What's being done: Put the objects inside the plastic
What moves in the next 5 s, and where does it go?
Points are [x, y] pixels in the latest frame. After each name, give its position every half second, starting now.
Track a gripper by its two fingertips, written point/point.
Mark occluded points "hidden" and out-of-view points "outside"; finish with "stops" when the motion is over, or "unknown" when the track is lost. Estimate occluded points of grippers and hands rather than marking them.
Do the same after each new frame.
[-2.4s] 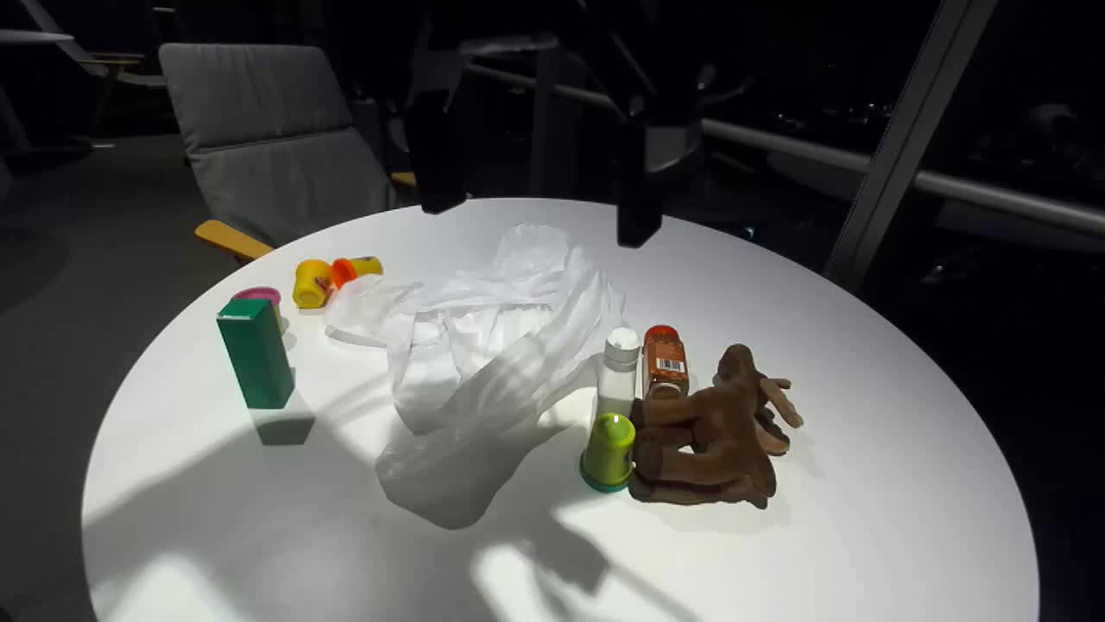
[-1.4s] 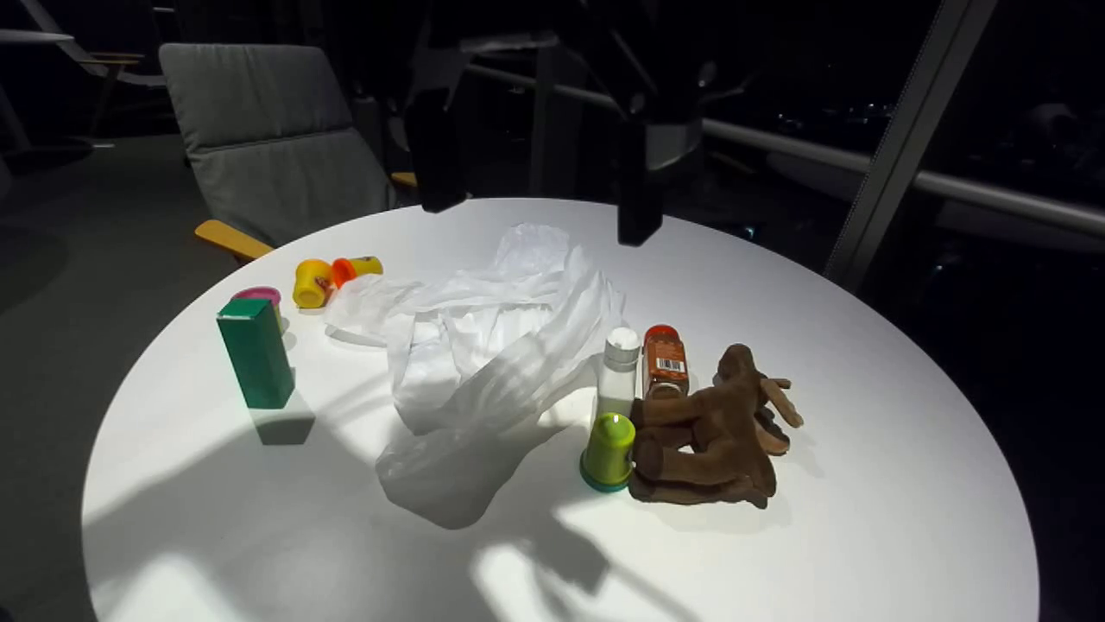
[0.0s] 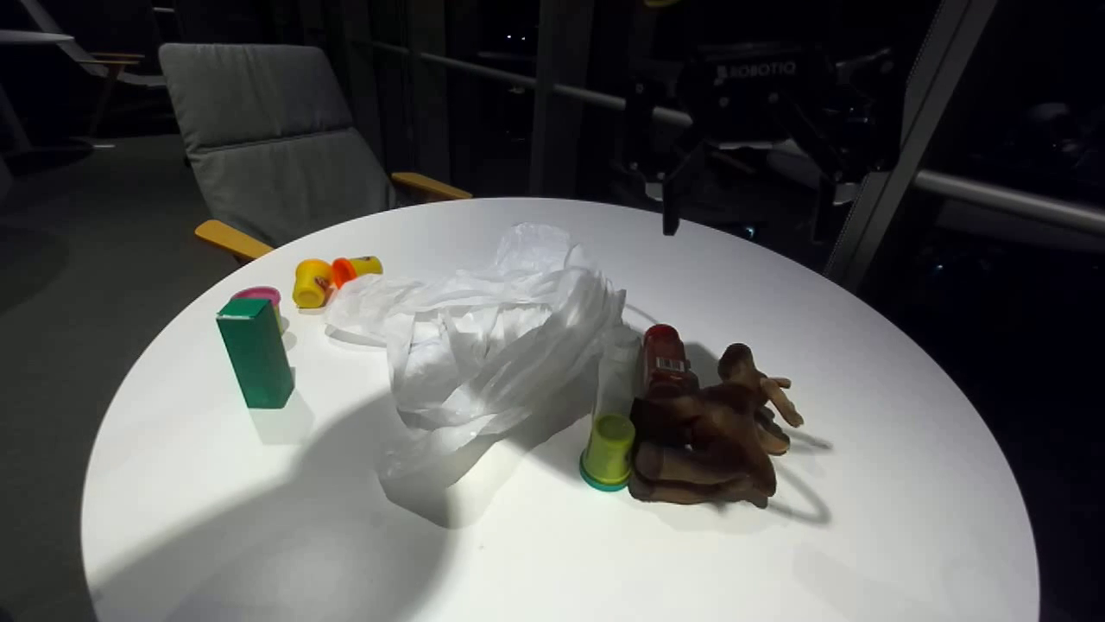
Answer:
red spice bottle: [665, 365] [665, 365] [665, 365] [665, 365] [668, 365] [681, 363] [680, 322] [628, 230] [566, 211] [494, 263] [479, 294]
gripper: [817, 237]/[679, 233] [824, 250]/[721, 250] [768, 287]/[685, 280] [725, 350]/[650, 338] [701, 373]/[634, 359] [700, 367]/[663, 360] [749, 329]/[707, 323] [713, 193]/[672, 192] [590, 198]/[552, 193] [523, 270]/[487, 261] [506, 275]/[471, 266]

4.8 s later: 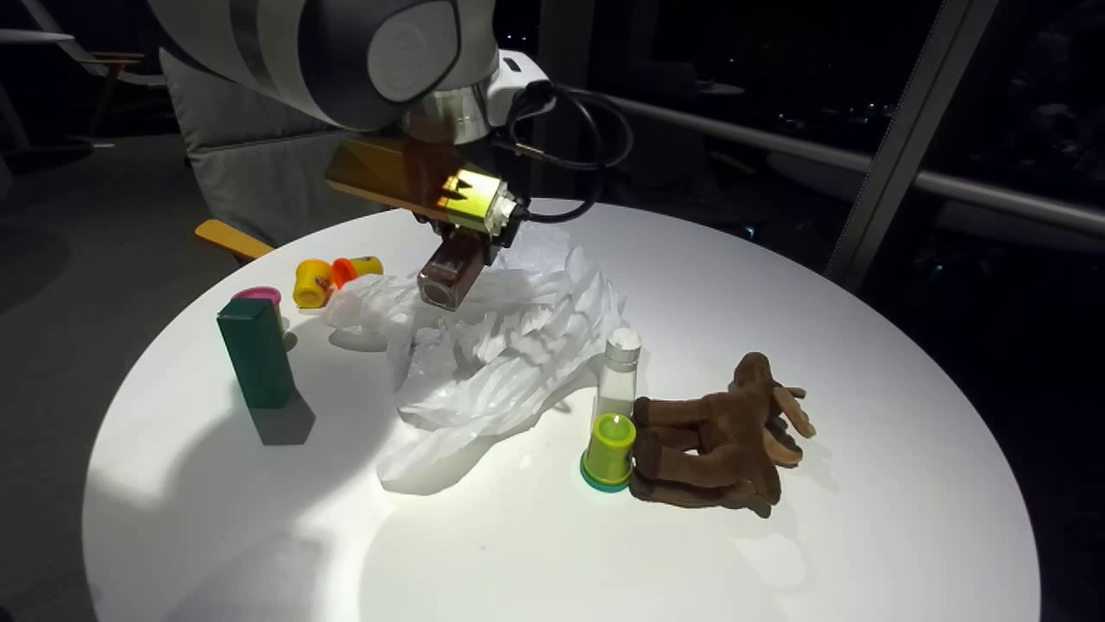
red spice bottle: [454, 268] [507, 315] [534, 332] [545, 345] stops
white salt shaker: [616, 387] [616, 387] [616, 387] [616, 387] [616, 387] [616, 387] [616, 387] [616, 387] [617, 387] [620, 386] [624, 340]
gripper: [488, 259]/[453, 250] [538, 314]/[503, 305] [574, 312]/[524, 306] [551, 298]/[477, 288] [666, 205]/[572, 194] [720, 244]/[614, 227] [676, 323]/[576, 299] [674, 353]/[580, 335] [662, 368]/[589, 354] [642, 368]/[606, 362] [659, 330]/[622, 322]

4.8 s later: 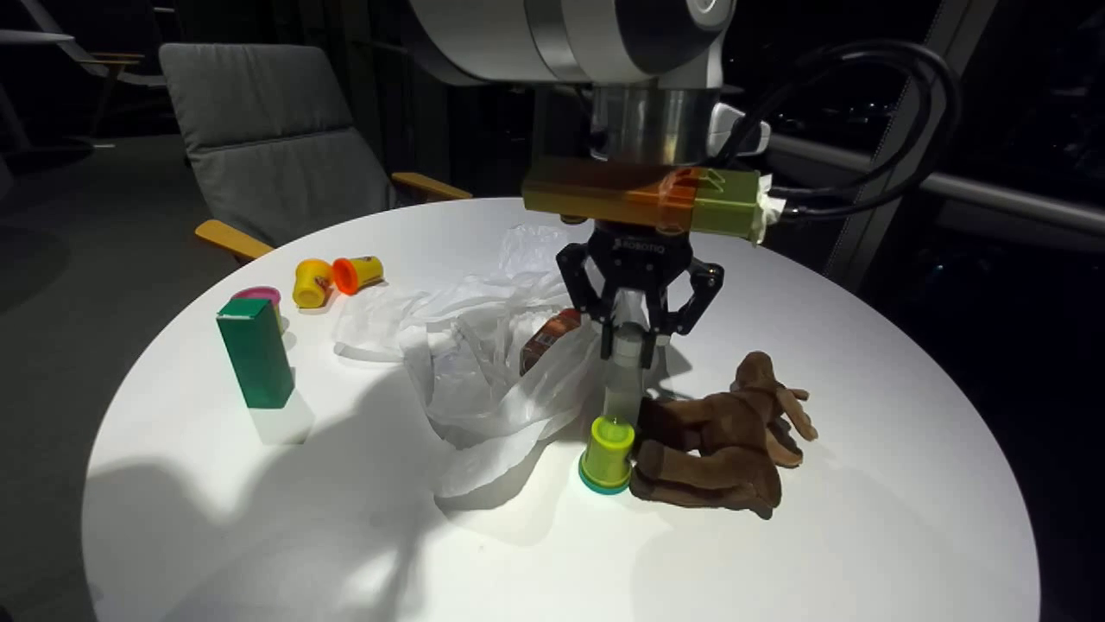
white salt shaker: [623, 380] [619, 281] [560, 259] [528, 288] [523, 298] [526, 306] stops
gripper: [648, 364]/[611, 357] [649, 255]/[610, 250] [558, 223]/[522, 220] [542, 271]/[512, 266] [541, 276]/[514, 272] [547, 282]/[513, 278] [619, 241]/[545, 238] [751, 300]/[653, 291] [799, 378]/[698, 357] [791, 417]/[698, 388] [770, 443]/[701, 418]

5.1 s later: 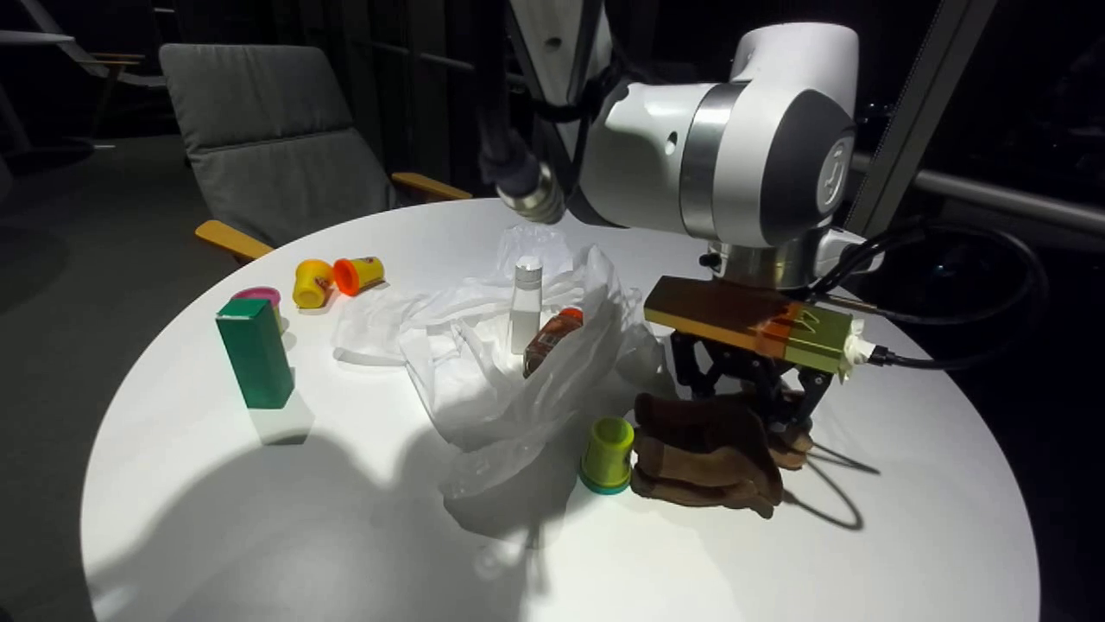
red spice bottle: [552, 342] [552, 342] [552, 342] [552, 342] [552, 342] [552, 342] [552, 342] [552, 342] [558, 343] [570, 345] [578, 347]
brown plush moose: [723, 442] [788, 424] [765, 304] [623, 217] [474, 240] [436, 277] [465, 294] [494, 310] [516, 321] [532, 326] [540, 335]
gripper: [764, 445]/[709, 425] [793, 416]/[772, 409] [836, 265]/[820, 263] [629, 192]/[616, 190] [490, 221]/[477, 218] [415, 273]/[401, 268] [433, 303]/[420, 300] [485, 308]/[474, 305] [523, 300]/[512, 298] [540, 310]/[530, 310] [540, 326]/[530, 326]

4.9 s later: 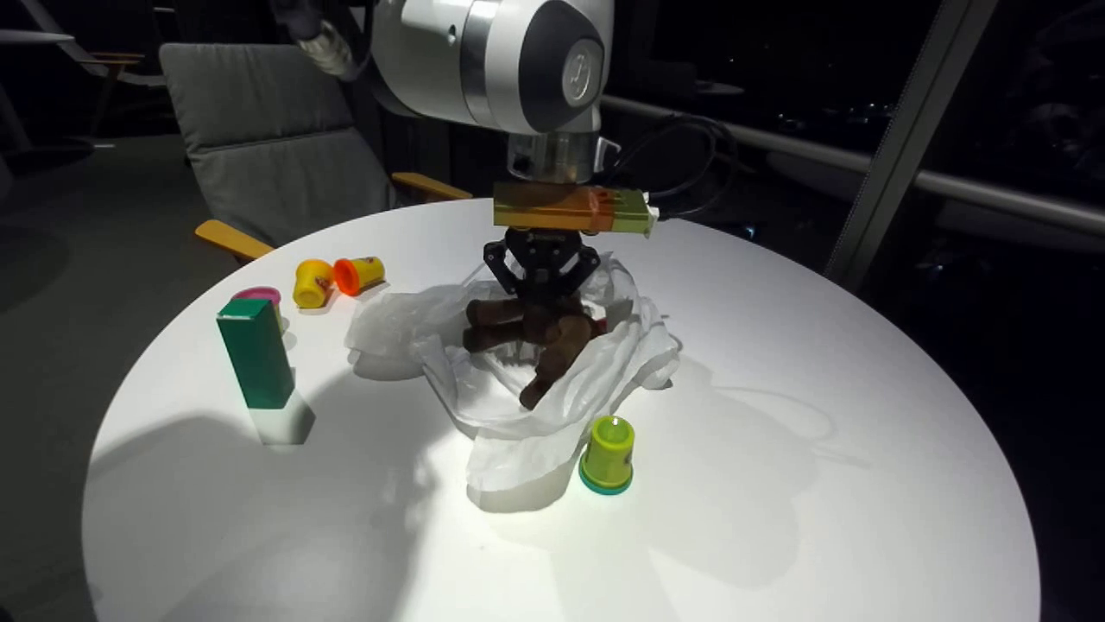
gripper: [541, 323]/[531, 323] [547, 329]/[523, 329] [612, 273]/[544, 265] [696, 268]/[604, 245] [746, 390]/[647, 342] [744, 455]/[661, 389] [685, 453]/[635, 379] [663, 466]/[623, 391] [656, 475]/[620, 400] [650, 481]/[618, 405] [635, 475]/[617, 429]

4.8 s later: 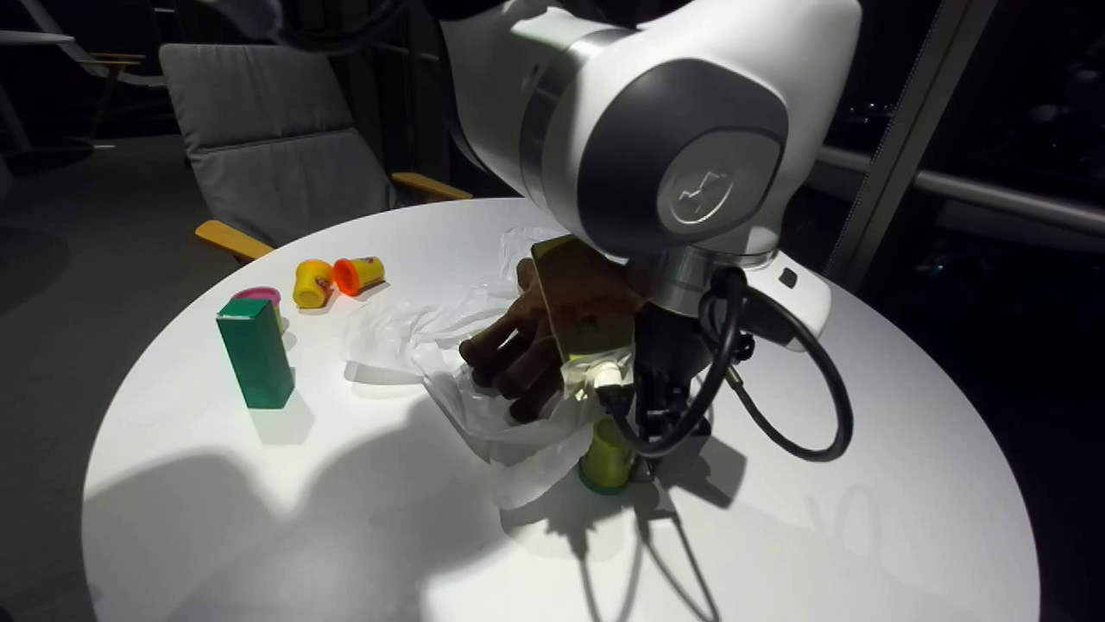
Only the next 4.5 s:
green-lidded Play-Doh tub: [608, 456] [570, 466] stops
gripper: [642, 480]/[616, 418] [628, 460]/[621, 442] [660, 437]/[658, 432] [690, 397]/[688, 393] [646, 333]/[642, 328] [475, 258]/[469, 255] [355, 258]/[347, 255] [382, 281]/[336, 276] [549, 343]/[417, 328] [640, 494]/[473, 476]

